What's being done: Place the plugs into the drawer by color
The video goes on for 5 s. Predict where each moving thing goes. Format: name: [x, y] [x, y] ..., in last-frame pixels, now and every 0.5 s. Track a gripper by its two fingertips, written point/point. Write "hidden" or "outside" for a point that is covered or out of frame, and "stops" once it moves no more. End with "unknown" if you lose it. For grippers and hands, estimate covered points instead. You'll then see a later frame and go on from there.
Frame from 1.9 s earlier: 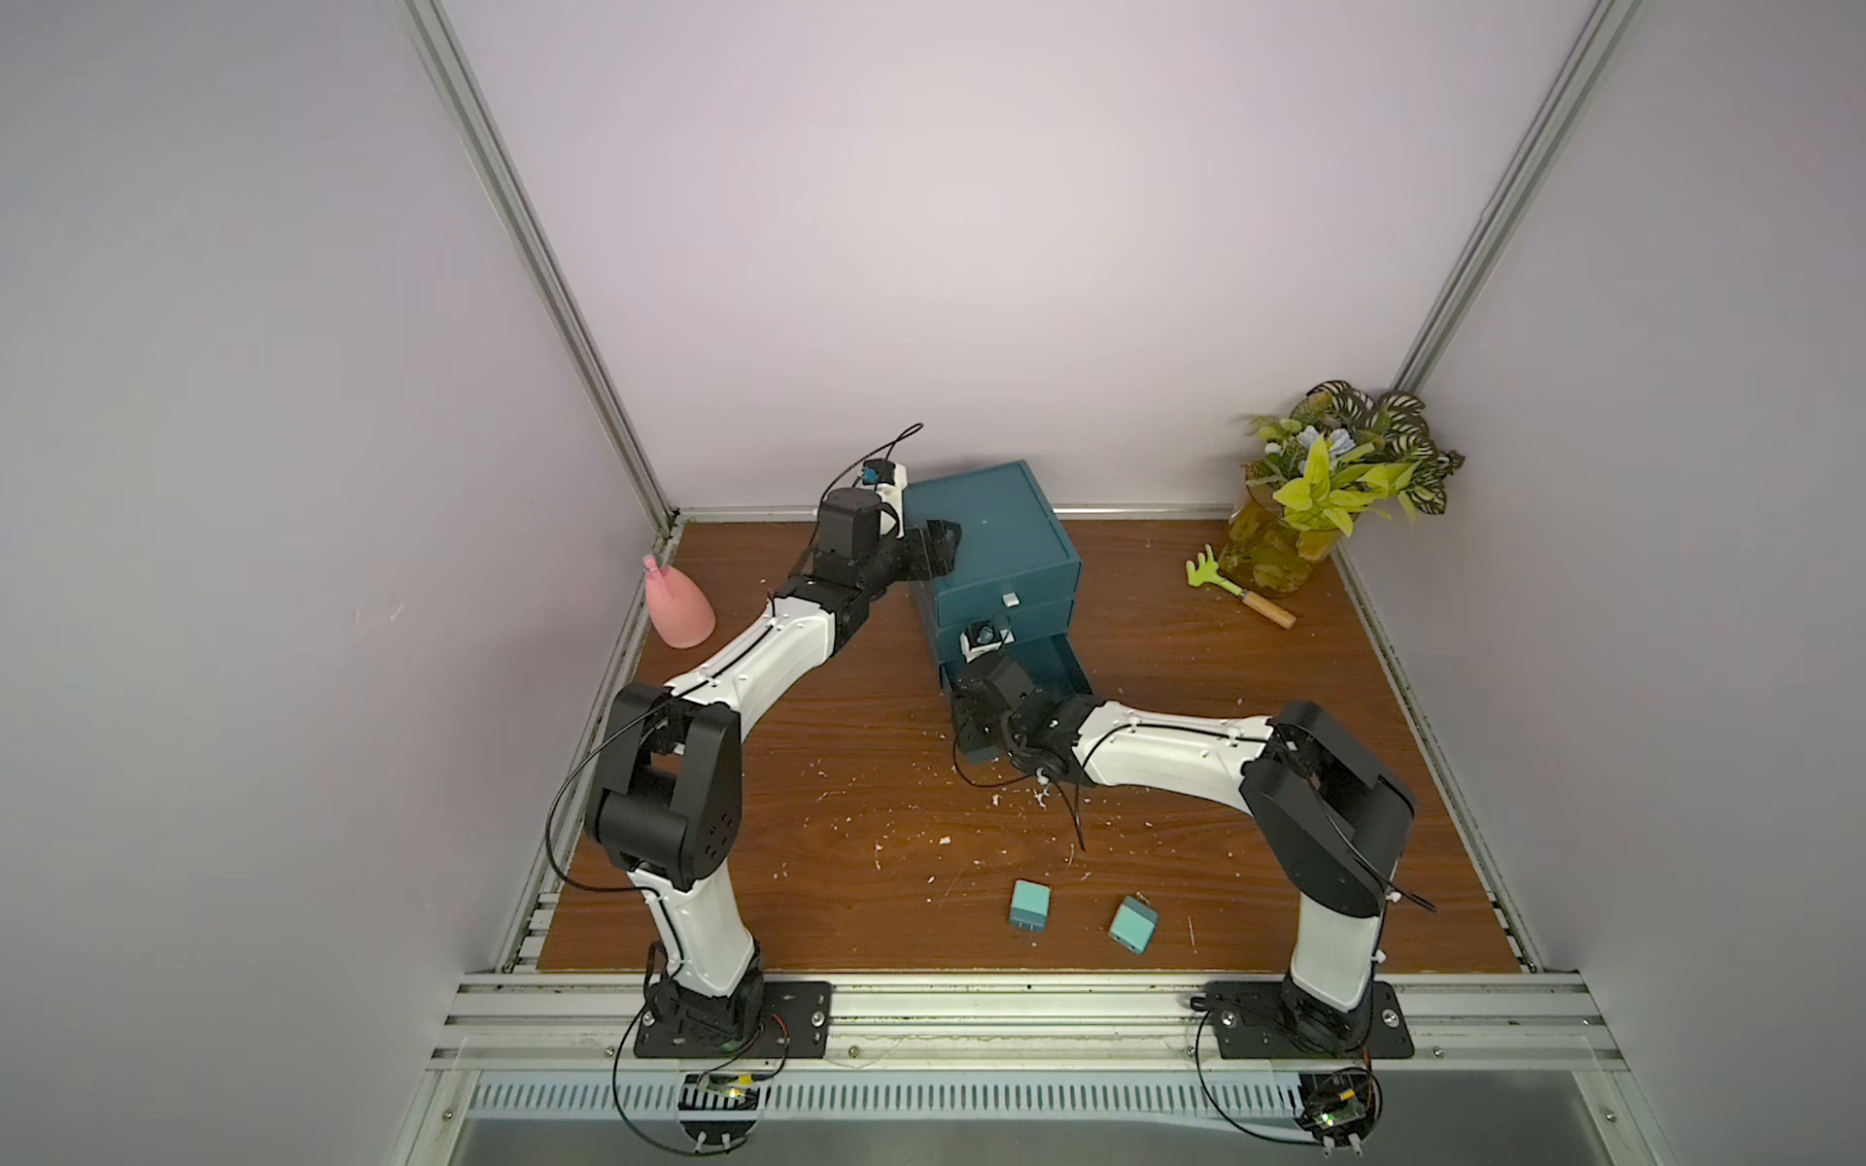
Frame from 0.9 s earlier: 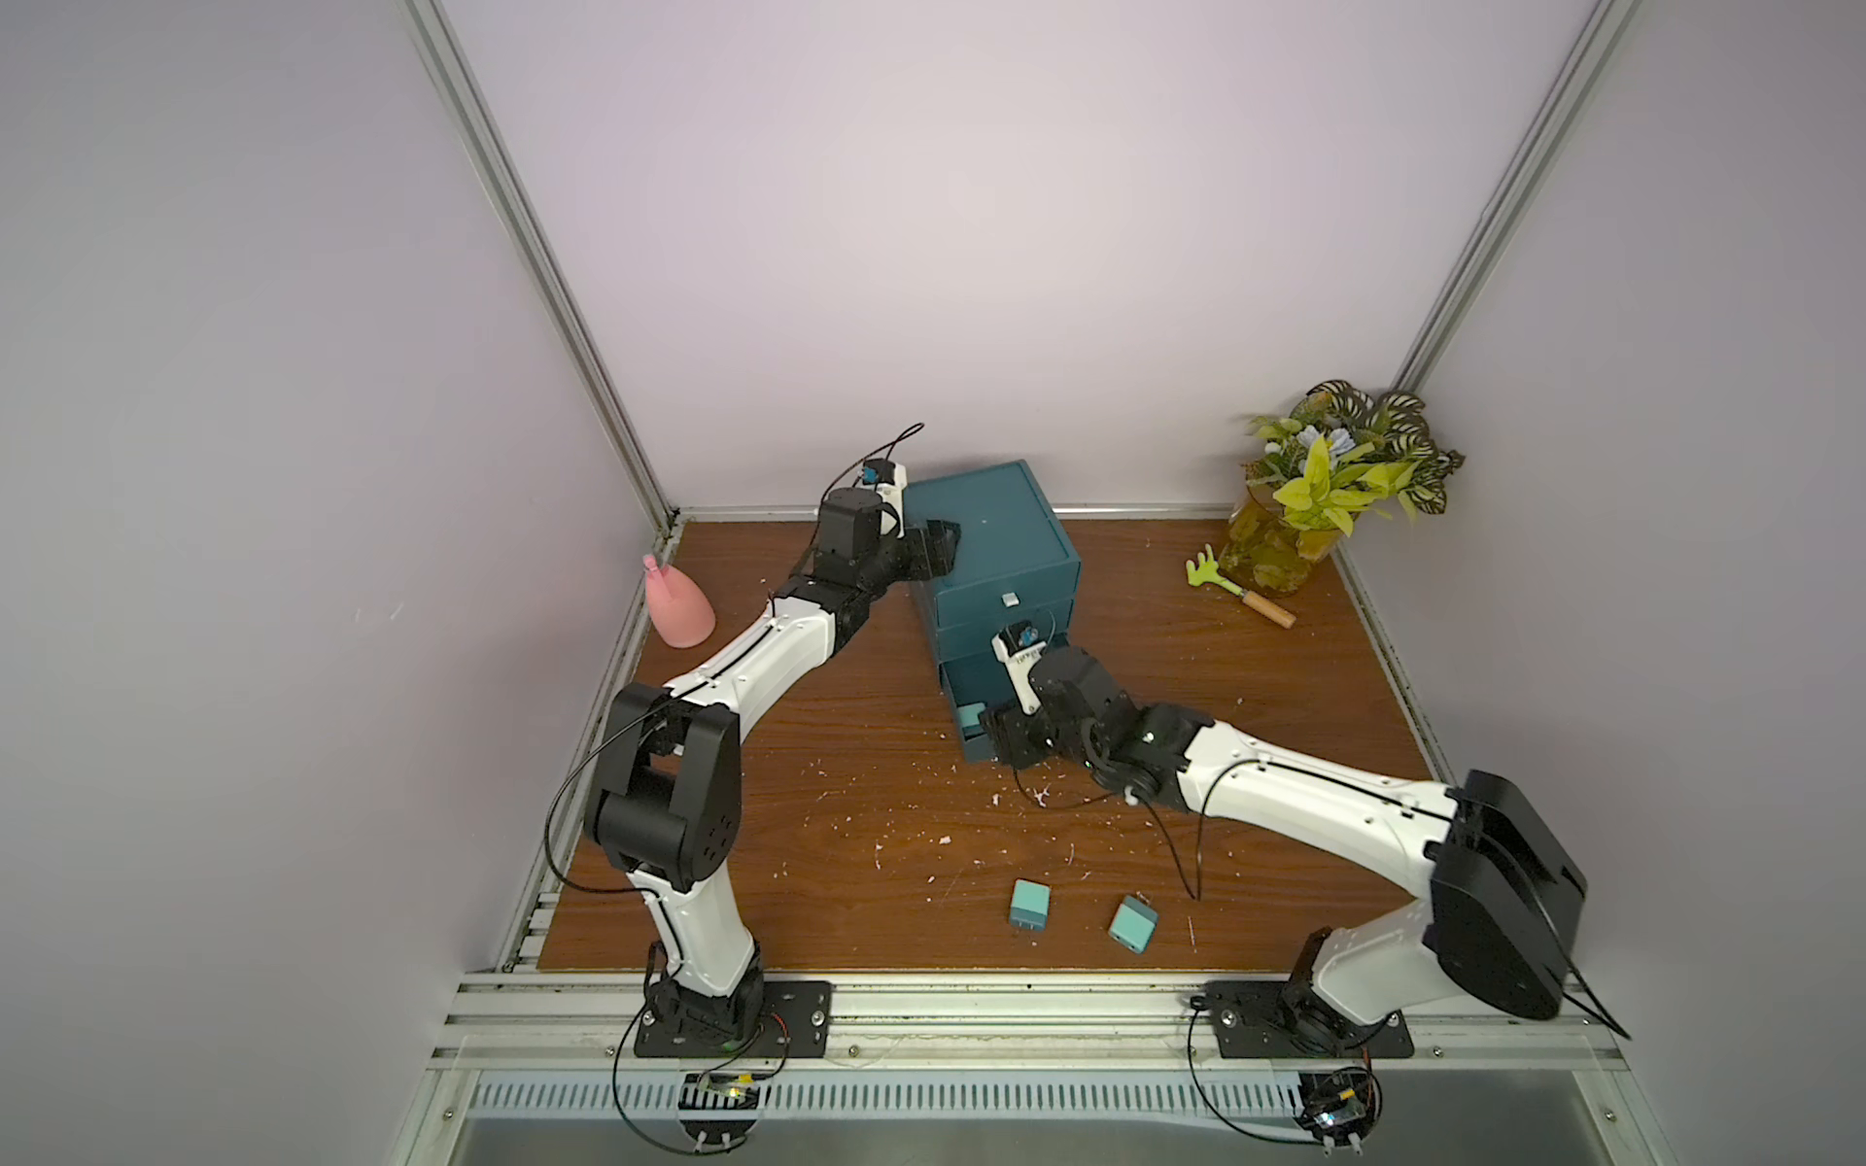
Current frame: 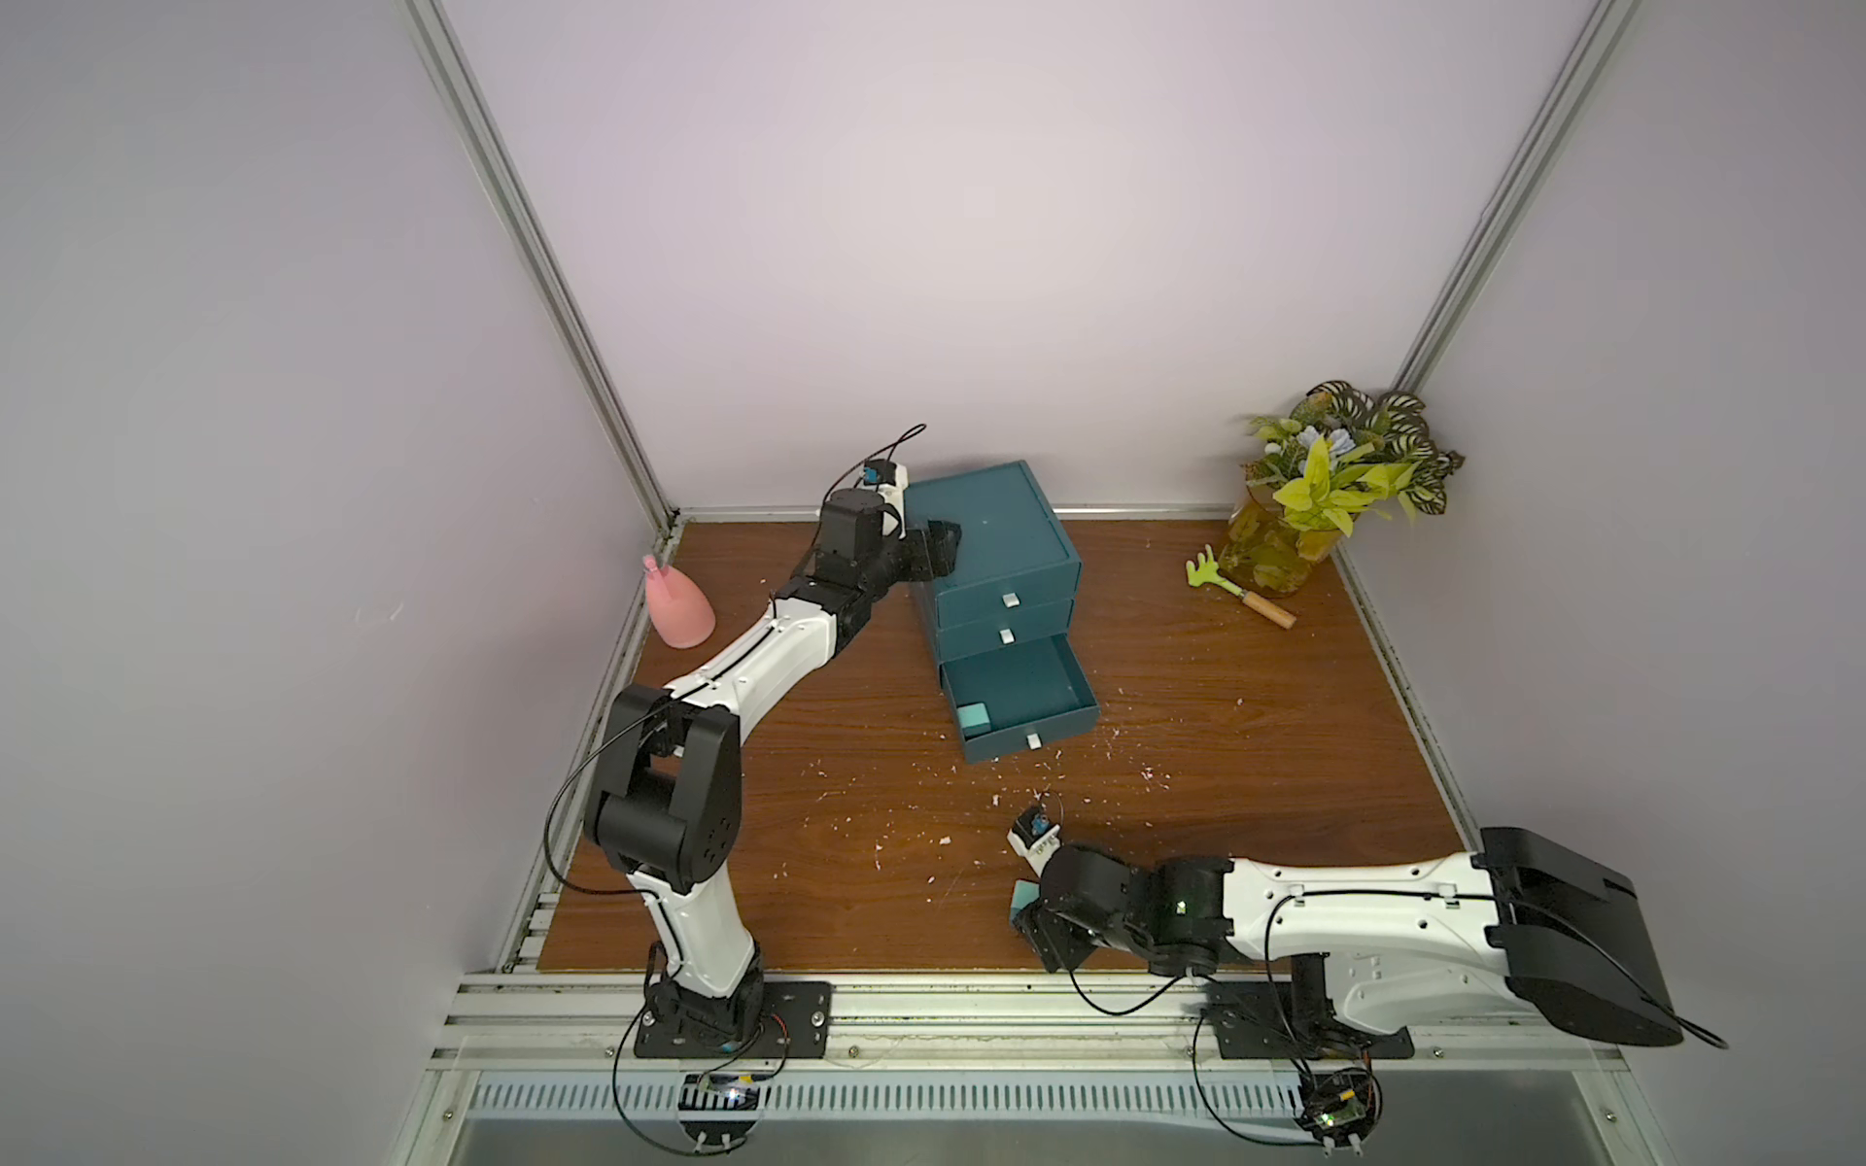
light teal plug: [1029, 907] [1029, 901] [1023, 864] hidden hidden hidden hidden hidden hidden hidden [1006, 708]
right gripper: [1021, 927]/[1038, 895] [1021, 921]/[1038, 889] [1021, 885]/[1037, 853] [1012, 880]/[1030, 850] [1006, 880]/[1024, 851] [1010, 852]/[1029, 825] [1013, 731]/[1043, 717] [998, 723]/[1029, 711] [990, 720]/[1023, 708] [1016, 734]/[1051, 719] [1074, 823]/[1112, 808]

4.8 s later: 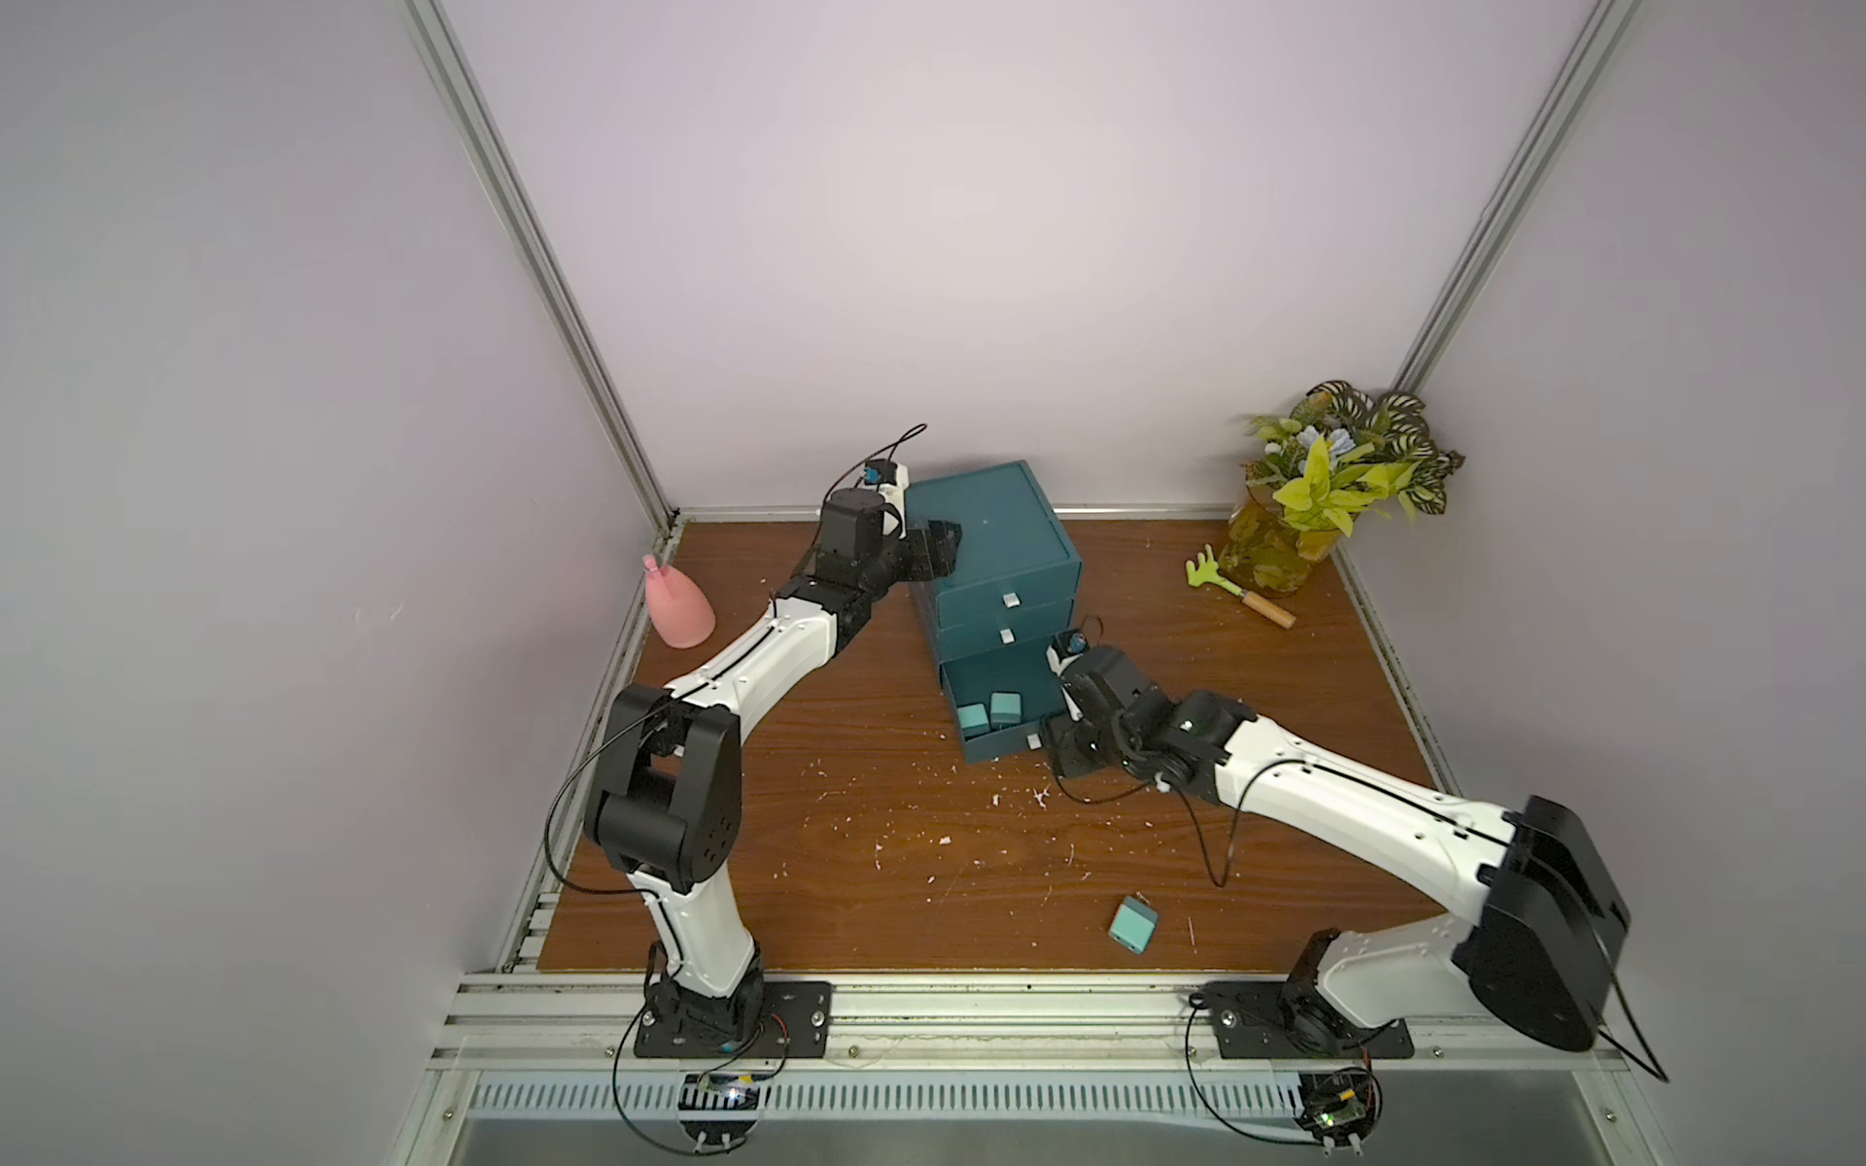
right gripper: [1047, 749]/[1082, 732] [1105, 907]/[1146, 895] [1100, 929]/[1138, 914] [1085, 923]/[1123, 909] [1077, 923]/[1116, 907] [1088, 944]/[1123, 927] [1085, 939]/[1120, 921] [1076, 781]/[1108, 767] [1054, 713]/[1086, 701] stops

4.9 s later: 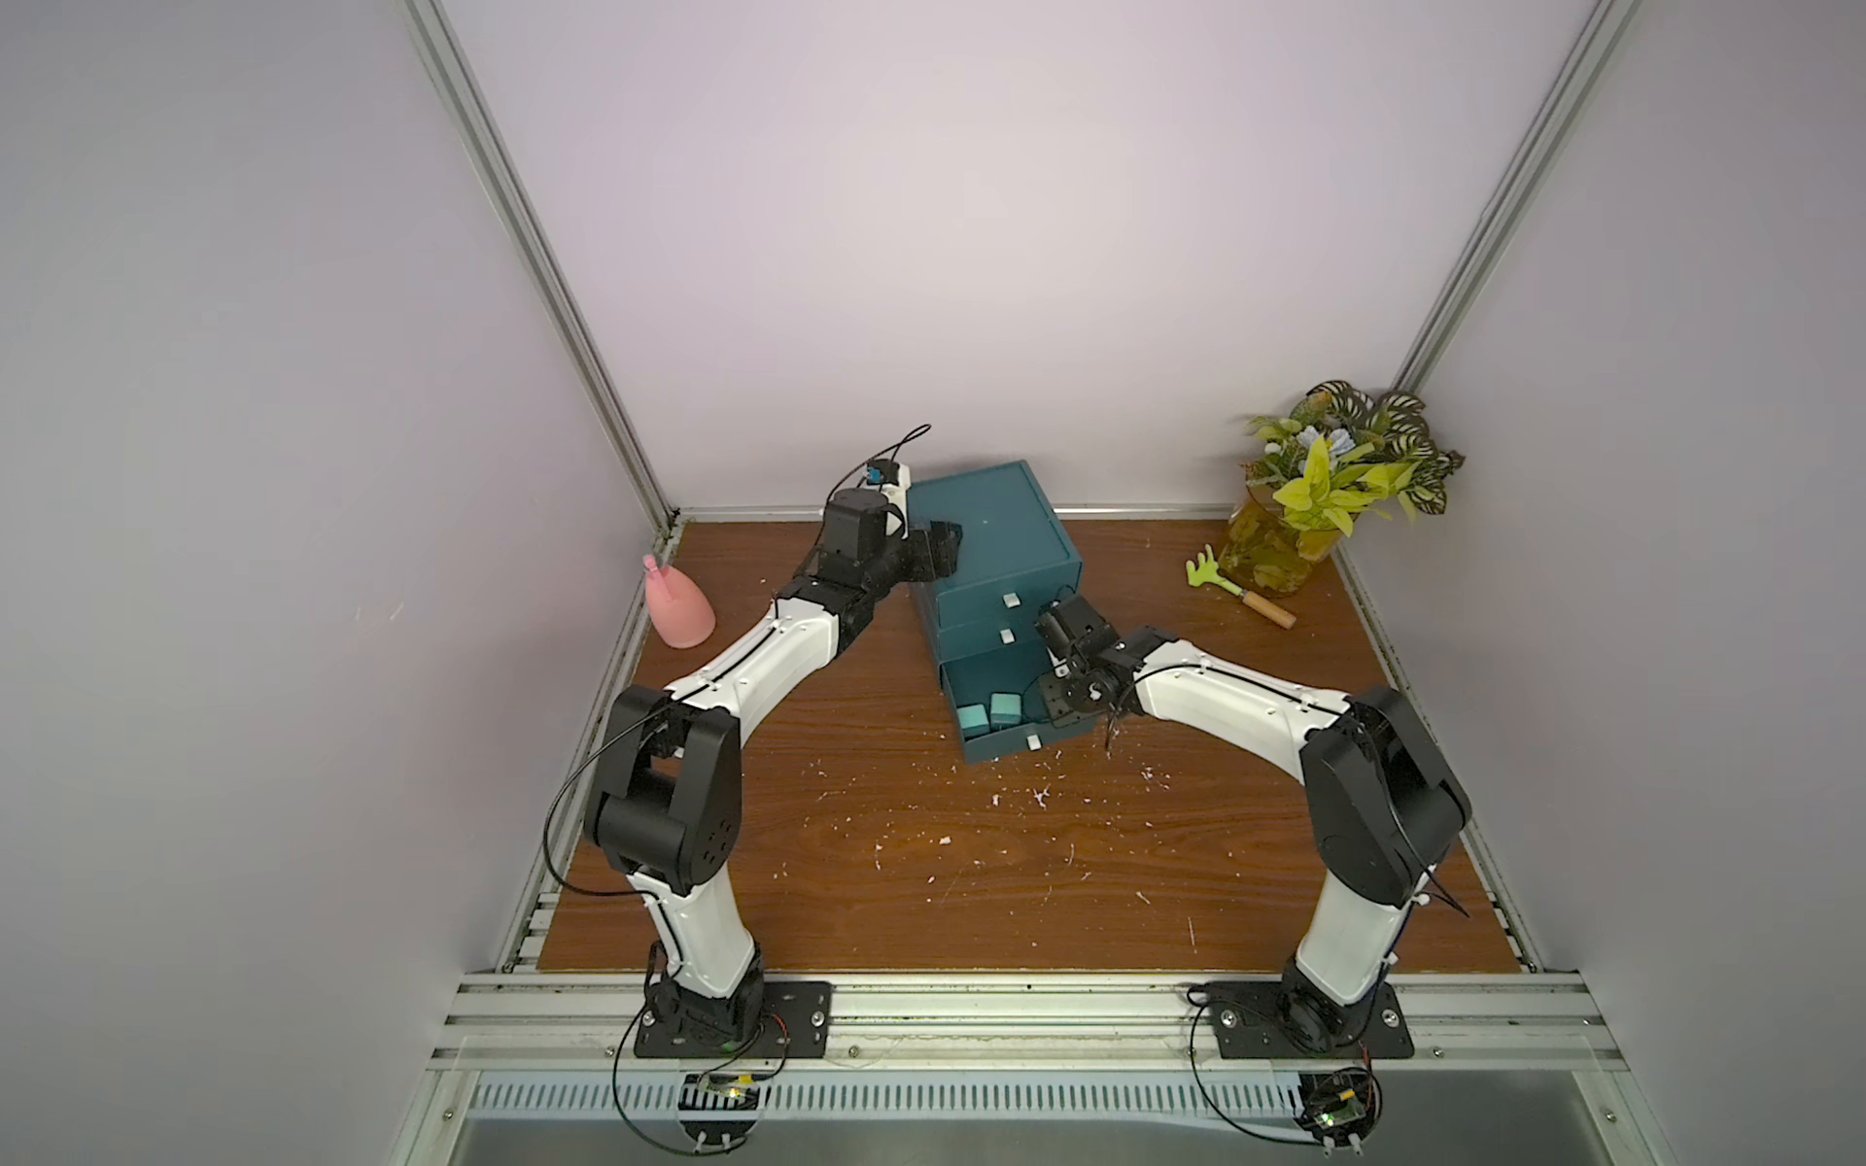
teal drawer cabinet: [994, 568] [994, 568] [994, 568] [994, 568] [994, 568] [994, 568] [994, 568] [994, 568] [1006, 564] [1025, 551] [1041, 542]
teal drawer: [1021, 700] [1023, 703] [1023, 703] [1023, 703] [1016, 691] [1010, 669] [1003, 648] [1000, 640] [1009, 631] [1026, 618] [1038, 609]
light teal plug: [971, 717] [974, 720] [974, 720] [974, 720] [967, 708] [958, 684] [953, 665] hidden hidden hidden hidden
light teal plug: [1006, 708] [1009, 711] [1009, 711] [1009, 711] [1002, 700] [993, 676] [985, 656] hidden hidden hidden hidden
left gripper: [945, 525]/[959, 531] [948, 525]/[962, 531] [948, 525]/[962, 531] [948, 525]/[962, 531] [948, 525]/[962, 531] [948, 525]/[962, 531] [948, 525]/[962, 531] [948, 525]/[962, 531] [957, 513]/[974, 519] [973, 487]/[991, 495] [985, 469]/[1003, 478]
right gripper: [1050, 703]/[1082, 691] [1055, 700]/[1090, 688] [1054, 740]/[1080, 728] [1041, 760]/[1059, 750] [1023, 744]/[1041, 737] [1011, 712]/[1029, 707] [1002, 683]/[1020, 677] [998, 673]/[1015, 667] [1011, 663]/[1031, 658] [1057, 687]/[1084, 684] [1102, 717]/[1134, 714]

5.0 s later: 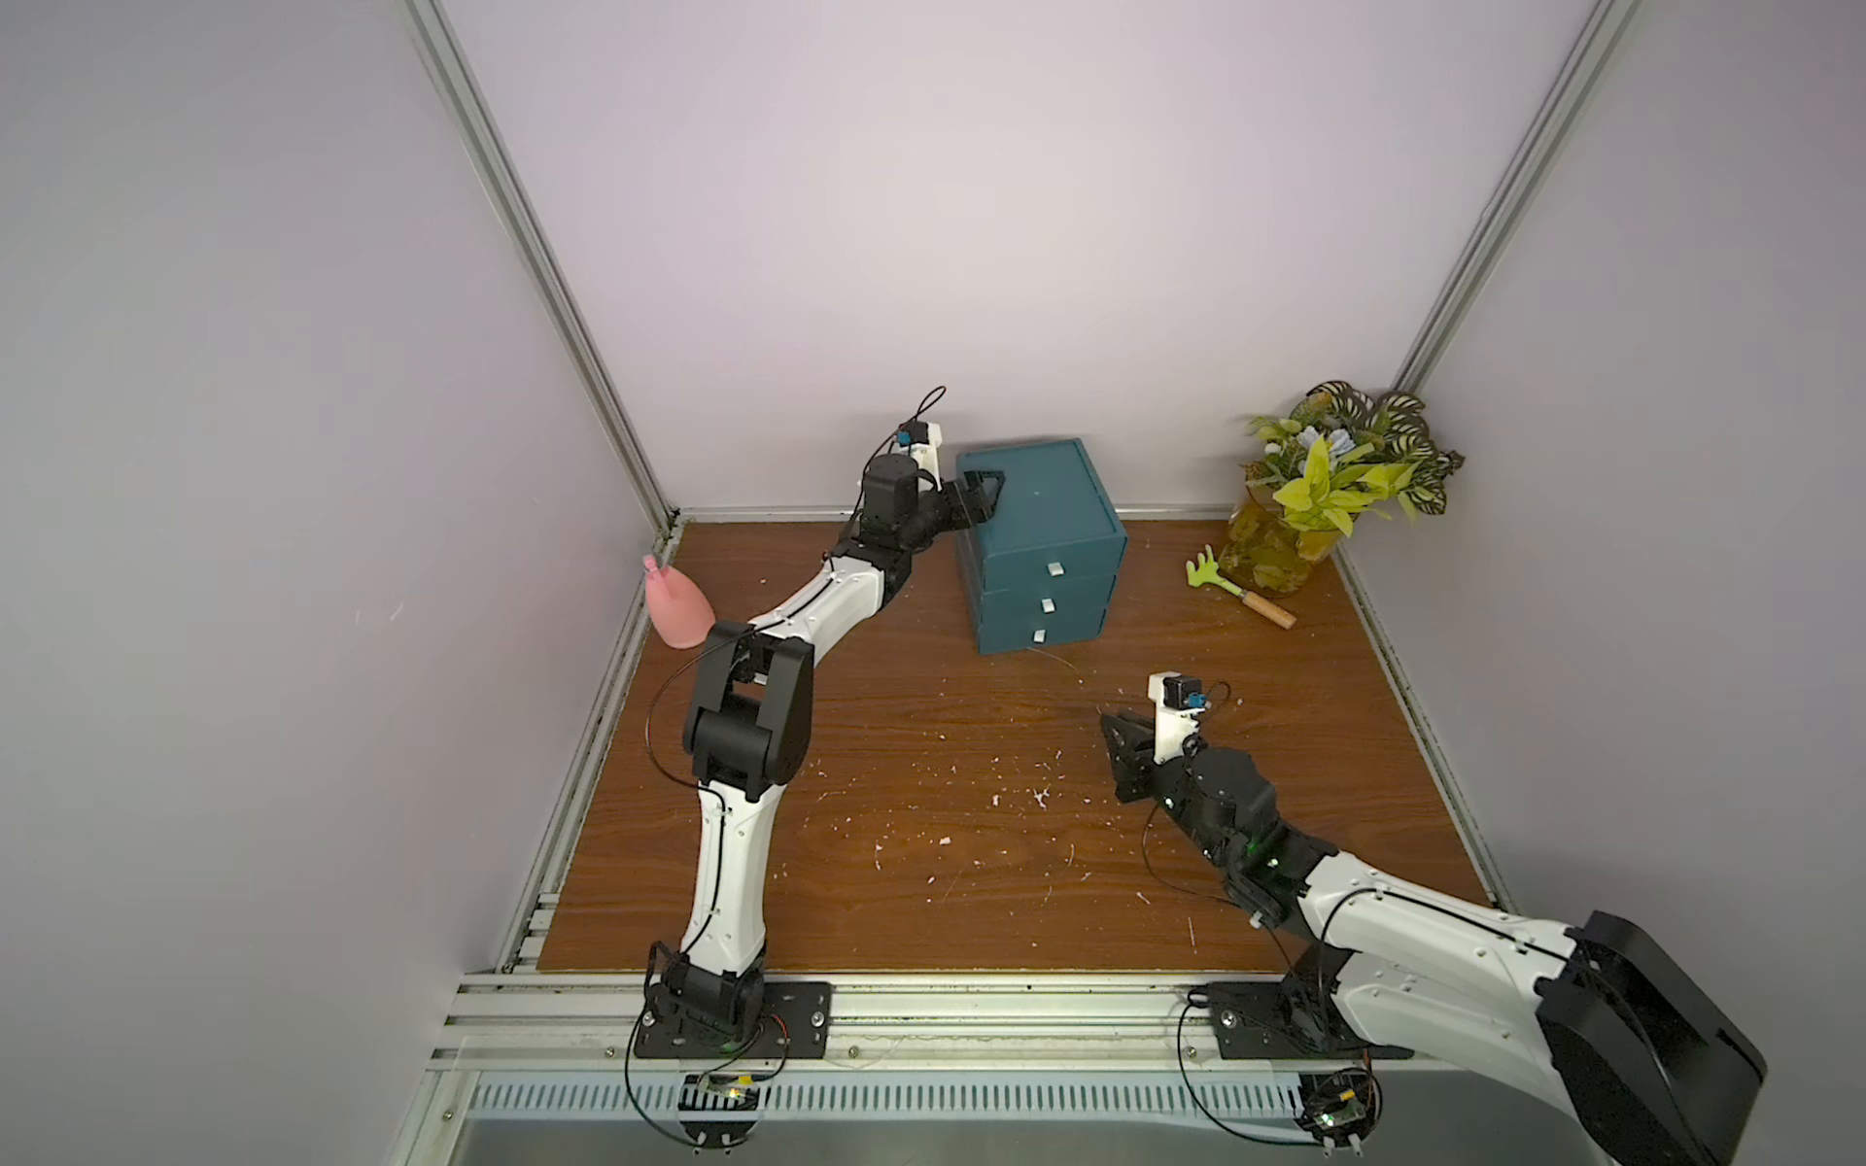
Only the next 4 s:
left gripper: [985, 469]/[1003, 478] [991, 461]/[1009, 466] [988, 458]/[1006, 461] [985, 474]/[1003, 479] [983, 487]/[1003, 493] [943, 505]/[981, 510] [787, 581]/[891, 583] [729, 660]/[827, 656] [711, 685]/[805, 679]
right gripper: [1102, 717]/[1134, 714] [1120, 729]/[1155, 726] [1108, 676]/[1140, 673] [1101, 589]/[1123, 579] [1093, 525]/[1108, 513] [1096, 557]/[1128, 546] [1149, 657]/[1240, 650] [1195, 679]/[1289, 677] [1227, 662]/[1333, 668]

